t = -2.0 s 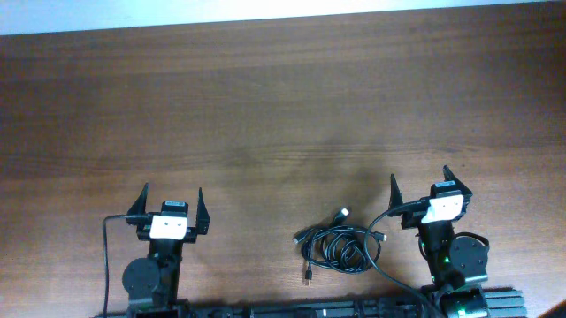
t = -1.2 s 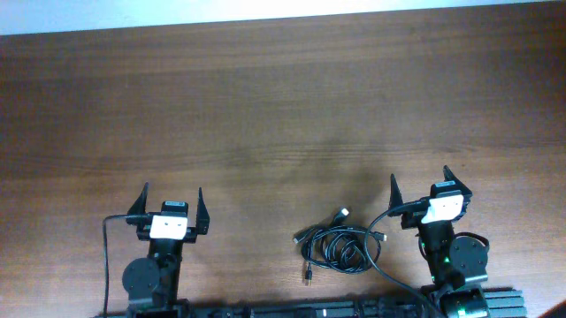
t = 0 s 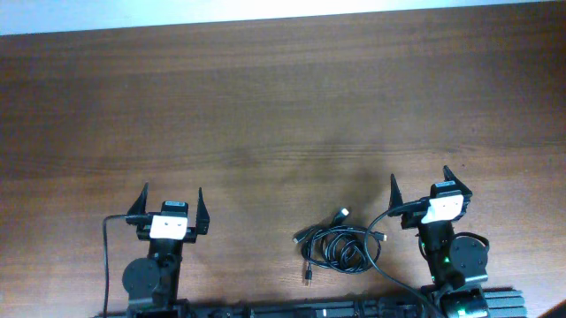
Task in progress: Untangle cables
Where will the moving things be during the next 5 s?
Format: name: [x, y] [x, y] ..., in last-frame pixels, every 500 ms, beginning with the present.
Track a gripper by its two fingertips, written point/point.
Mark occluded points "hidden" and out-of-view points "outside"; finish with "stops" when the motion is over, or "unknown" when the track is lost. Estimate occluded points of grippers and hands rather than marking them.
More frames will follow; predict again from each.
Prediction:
tangled black cable bundle: [340, 246] [340, 246] [340, 246] [340, 246] [340, 246] [340, 246] [341, 247] [343, 248] [338, 230] [333, 208] [307, 174]
robot's left gripper: [149, 184]/[198, 189] [149, 184]/[198, 189] [149, 185]/[199, 188] [144, 180]/[196, 184] [188, 144]/[229, 162] [274, 186]/[297, 219] [296, 216]/[321, 246] [299, 223]/[320, 249] [309, 212]/[328, 240] [287, 165]/[314, 191] [252, 143]/[288, 157]

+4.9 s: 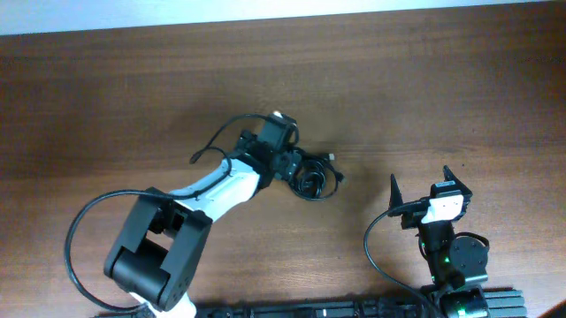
tangled black cable bundle: [307, 174] [306, 174] [306, 174] [306, 174] [306, 174] [298, 169] [305, 174] [312, 180] [319, 185] [324, 173] [329, 155]
robot's left gripper: [253, 142]/[288, 159] [249, 147]/[288, 159] [277, 167]/[312, 168] [259, 184]/[295, 163] [255, 194]/[288, 173] [254, 177]/[275, 163] [293, 153]/[294, 153] [322, 136]/[330, 148] [304, 152]/[322, 182] [319, 157]/[326, 171] [327, 125]/[327, 125]
robot's right gripper: [394, 176]/[441, 168] [394, 176]/[441, 168] [394, 176]/[441, 168] [394, 176]/[441, 168] [394, 176]/[441, 168] [394, 176]/[441, 168] [394, 176]/[441, 168] [394, 176]/[441, 168] [394, 176]/[441, 168] [392, 176]/[439, 168] [397, 194]/[439, 191]

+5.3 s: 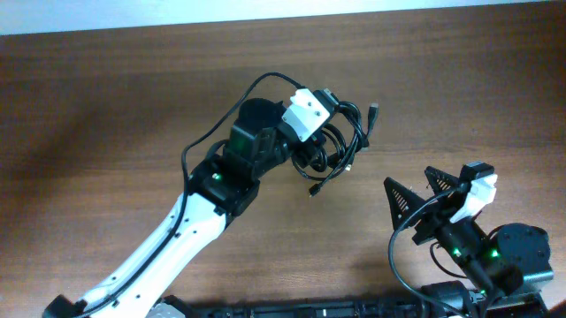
tangled black cable bundle: [333, 145] [358, 168] [362, 174] [361, 175] [361, 176] [363, 167] [363, 148] [354, 152] [344, 164] [337, 169] [344, 169]
robot's left gripper: [330, 113]/[330, 113] [362, 140]/[363, 141] [362, 140]/[362, 141] [367, 147]/[367, 148] [370, 153]/[370, 153] [379, 142]/[379, 142] [362, 109]/[362, 109] [345, 104]/[345, 105] [374, 157]/[374, 158] [350, 139]/[350, 139] [366, 137]/[366, 138]
robot's right gripper: [387, 180]/[424, 169] [380, 188]/[409, 173] [391, 183]/[396, 180] [384, 186]/[404, 173] [386, 185]/[397, 177] [394, 180]/[394, 179] [391, 186]/[391, 186] [376, 196]/[409, 175] [409, 189]/[450, 189] [381, 186]/[419, 169] [369, 184]/[403, 162]

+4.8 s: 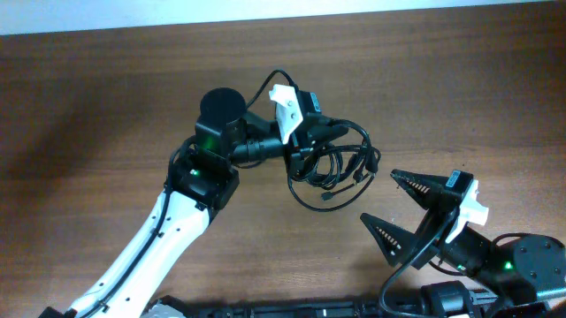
tangled black cable bundle: [335, 165] [358, 174] [353, 166] [321, 142] [325, 128] [335, 127] [356, 146] [392, 180] [391, 178] [377, 164] [368, 163]
robot's left gripper: [345, 128]/[346, 128] [374, 142]/[375, 143] [356, 130]/[356, 131] [318, 100]/[318, 101] [284, 74]/[284, 73] [324, 84]/[324, 84] [332, 94]/[343, 84] [285, 104]/[303, 105] [332, 155]/[349, 203] [368, 170]/[377, 213] [355, 140]/[355, 140]
robot's right gripper: [364, 213]/[390, 174] [372, 162]/[410, 159] [385, 161]/[426, 166] [354, 172]/[385, 160] [362, 148]/[376, 165] [353, 137]/[362, 150] [353, 149]/[353, 149] [393, 189]/[394, 190] [378, 184]/[379, 184] [362, 172]/[362, 172] [360, 178]/[360, 178]

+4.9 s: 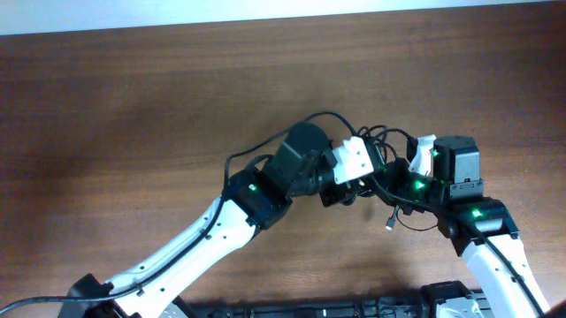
tangled black cable bundle: [374, 166] [343, 151] [349, 144] [353, 139] [351, 140] [346, 145] [341, 148] [335, 151] [311, 136] [298, 126] [300, 132]
robot's left gripper: [369, 166]/[369, 166] [276, 120]/[294, 131] [273, 114]/[310, 148] [322, 134]/[333, 188] [344, 140]/[350, 192] [346, 152]/[346, 155] [338, 135]/[340, 137] [351, 130]/[353, 132] [329, 110]/[330, 112] [291, 98]/[293, 100] [285, 98]/[286, 97]
robot's right gripper: [361, 176]/[361, 176] [345, 161]/[345, 161] [348, 148]/[348, 148] [360, 136]/[360, 136] [356, 138]/[356, 138] [354, 137]/[354, 146] [356, 129]/[360, 139] [353, 137]/[356, 144] [350, 148]/[352, 152] [347, 143]/[349, 147] [343, 125]/[355, 112]

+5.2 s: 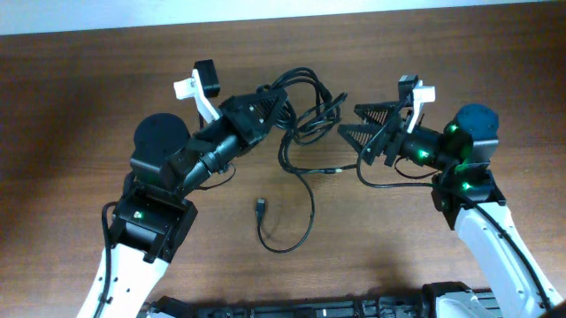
tangled black cable bundle: [302, 135] [316, 141] [323, 139] [312, 113] [254, 104] [250, 121] [299, 128] [335, 130] [339, 126] [348, 130] [346, 126]
robot's left gripper: [281, 94]/[282, 93] [304, 106]/[305, 105] [334, 110]/[335, 109] [290, 87]/[291, 87] [238, 82]/[239, 83] [237, 101]/[239, 102] [293, 138]/[294, 141] [334, 160]/[333, 162] [343, 155]/[343, 158] [349, 162]/[349, 164] [349, 154]/[349, 157]
robot's right gripper: [340, 129]/[354, 110] [331, 123]/[351, 104] [337, 118]/[363, 111] [358, 121]/[389, 130] [351, 127]/[382, 137] [331, 135]/[353, 136] [346, 136]/[376, 140] [336, 158]/[349, 155] [336, 152]/[349, 154] [337, 146]/[349, 150] [342, 145]/[349, 148]

